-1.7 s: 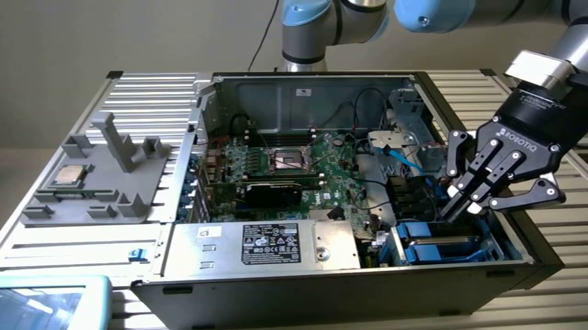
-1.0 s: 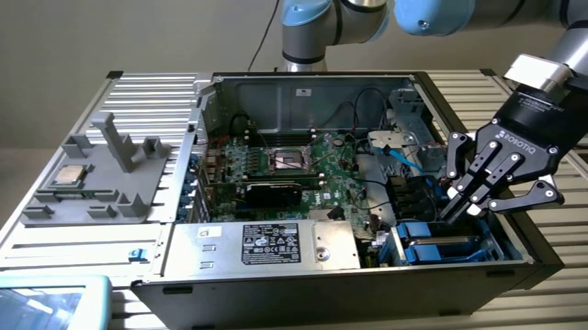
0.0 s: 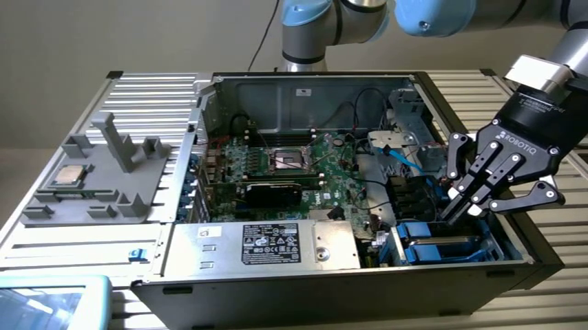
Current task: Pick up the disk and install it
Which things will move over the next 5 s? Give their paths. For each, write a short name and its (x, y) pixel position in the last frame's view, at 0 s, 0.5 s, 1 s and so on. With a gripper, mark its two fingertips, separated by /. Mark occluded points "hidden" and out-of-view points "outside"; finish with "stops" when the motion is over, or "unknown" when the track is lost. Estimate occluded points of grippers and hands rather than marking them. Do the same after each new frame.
gripper: (449, 219)/(453, 223) (449, 219)/(453, 223) (448, 217)/(455, 223) (449, 212)/(464, 224) (455, 213)/(469, 224) (459, 212)/(474, 224) stops

